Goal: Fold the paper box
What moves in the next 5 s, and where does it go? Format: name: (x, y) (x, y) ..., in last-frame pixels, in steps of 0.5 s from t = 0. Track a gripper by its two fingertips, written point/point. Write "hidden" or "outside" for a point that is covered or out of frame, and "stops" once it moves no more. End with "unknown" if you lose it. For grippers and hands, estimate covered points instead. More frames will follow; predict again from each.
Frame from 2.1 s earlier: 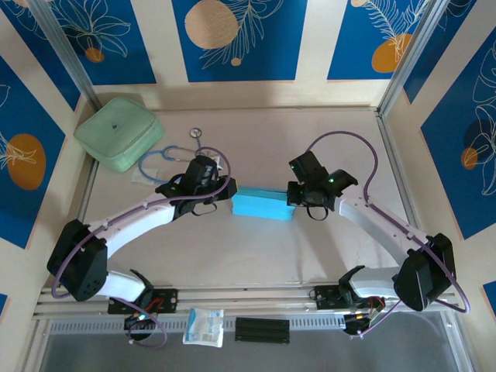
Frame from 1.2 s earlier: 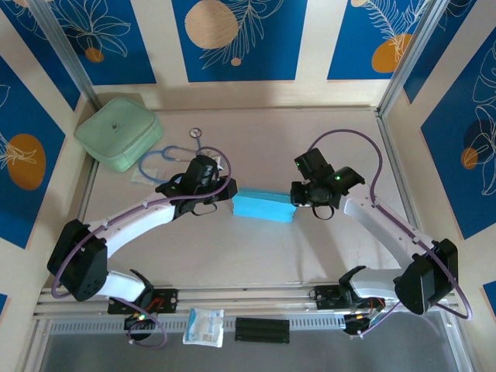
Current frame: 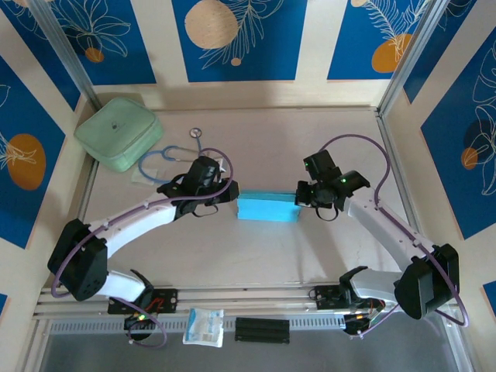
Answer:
robot's left gripper: (233, 190)/(236, 189) (232, 194)/(236, 193) (226, 190)/(239, 188) (231, 186)/(247, 188) (233, 193)/(248, 198) (236, 198)/(249, 200) (237, 196)/(248, 197) (236, 198)/(247, 199) (236, 203)/(246, 204) stops
robot's right gripper: (304, 198)/(304, 198) (301, 198)/(307, 199) (308, 185)/(321, 189) (300, 191)/(310, 190) (302, 192)/(305, 191) (303, 190)/(303, 190) (303, 190)/(303, 190) (301, 198)/(302, 198) (302, 203)/(303, 203) (302, 202)/(311, 202) (303, 202)/(313, 200)

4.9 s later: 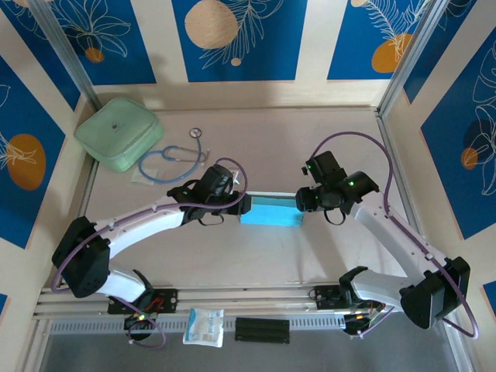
blue paper box: (271, 210) (272, 209) (272, 208) (271, 207) (275, 203) (277, 201) (277, 203) (275, 207) (266, 215) (259, 221) (261, 221)
robot's left gripper: (240, 203)/(249, 204) (239, 203)/(249, 204) (239, 203)/(249, 204) (231, 200)/(246, 202) (235, 173)/(249, 189) (250, 174)/(263, 191) (248, 178)/(261, 185) (251, 187)/(262, 190) (240, 207)/(249, 207) (227, 201)/(243, 197) (227, 213)/(242, 208)
robot's right gripper: (303, 202)/(314, 200) (308, 196)/(314, 194) (309, 194)/(311, 193) (308, 194)/(308, 194) (298, 198)/(317, 195) (296, 198)/(323, 198) (296, 194)/(318, 196) (294, 198)/(315, 202) (282, 210)/(297, 212) (282, 212)/(289, 214) (291, 211)/(296, 214)

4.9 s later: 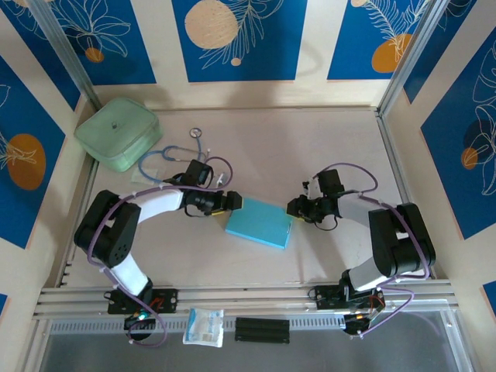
blue paper box: (260, 222) (266, 215) (265, 215) (265, 215) (269, 211) (280, 205) (281, 206) (284, 202) (276, 194) (267, 186) (260, 180)
robot's left gripper: (225, 210)/(241, 207) (232, 215)/(245, 207) (225, 210)/(240, 204) (222, 208)/(237, 203) (219, 208)/(236, 203) (231, 204)/(244, 195) (255, 194)/(263, 185) (266, 192)/(268, 190) (247, 167)/(250, 170) (239, 174)/(242, 181) (242, 175)/(244, 182)
robot's right gripper: (288, 213)/(294, 215) (296, 208)/(302, 214) (292, 213)/(307, 221) (288, 225)/(297, 231) (292, 223)/(295, 226) (300, 223)/(301, 226) (301, 223)/(302, 226) (300, 222)/(304, 228) (297, 181)/(314, 177) (286, 181)/(297, 157) (275, 184)/(276, 169)

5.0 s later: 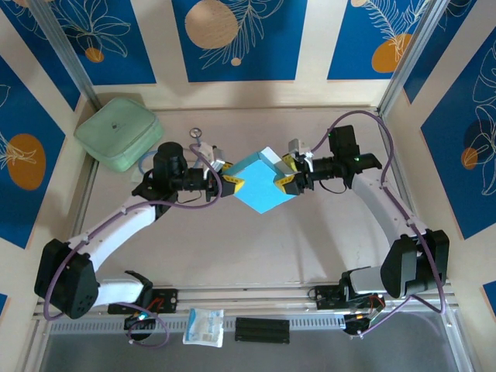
blue paper box: (260, 180) (263, 178) (265, 178) (263, 189) (262, 201) stops
robot's left gripper: (242, 175)/(244, 182) (242, 168)/(246, 180) (206, 159)/(226, 175) (196, 176)/(218, 188) (202, 182)/(222, 192) (212, 179)/(229, 185) (216, 188)/(230, 191) (223, 190)/(232, 191) (226, 192)/(232, 193) stops
robot's right gripper: (275, 184)/(276, 169) (274, 182)/(274, 174) (270, 183)/(271, 175) (264, 204)/(263, 193) (263, 208)/(262, 188) (293, 167)/(308, 162) (292, 193)/(301, 192) (292, 194)/(300, 194) (293, 195)/(299, 194) stops

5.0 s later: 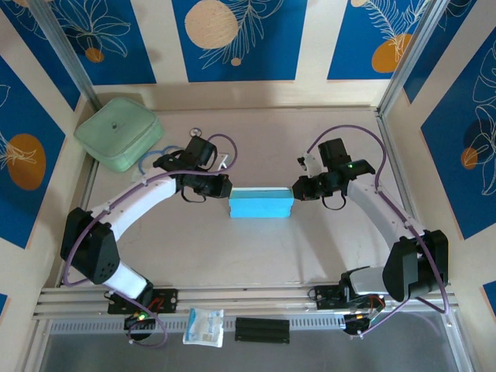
robot's left gripper: (228, 192)/(230, 193) (229, 193)/(231, 193) (229, 194)/(231, 194) (230, 194)/(231, 195) (230, 195)/(232, 195) (230, 195)/(232, 195) (226, 197)/(235, 198) (221, 187)/(232, 188) (230, 187)/(232, 187) (230, 191)/(231, 191) (214, 190)/(227, 189)
robot's right gripper: (294, 194)/(295, 194) (295, 194)/(295, 194) (293, 197)/(297, 197) (291, 198)/(302, 197) (292, 185)/(302, 186) (294, 188)/(304, 190) (293, 189)/(302, 191) (291, 190)/(300, 192) stops

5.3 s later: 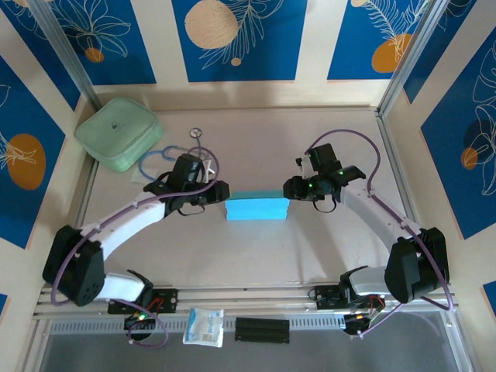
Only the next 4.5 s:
blue paper box: (257, 205) (256, 210) (250, 225) (249, 220) (247, 184) (249, 153) stops
robot's left gripper: (223, 194)/(229, 192) (225, 196)/(231, 195) (208, 214)/(224, 213) (220, 223)/(233, 222) (220, 180)/(231, 179) (224, 153)/(238, 152) (219, 149)/(240, 148) (187, 139)/(215, 142) (157, 181)/(186, 186) (153, 184)/(181, 190)
robot's right gripper: (287, 194)/(297, 194) (286, 199)/(297, 199) (285, 221)/(302, 222) (271, 230)/(279, 231) (268, 183)/(273, 184) (265, 154)/(277, 155) (266, 149)/(287, 149) (288, 134)/(314, 133) (323, 182)/(351, 185) (315, 178)/(339, 179)

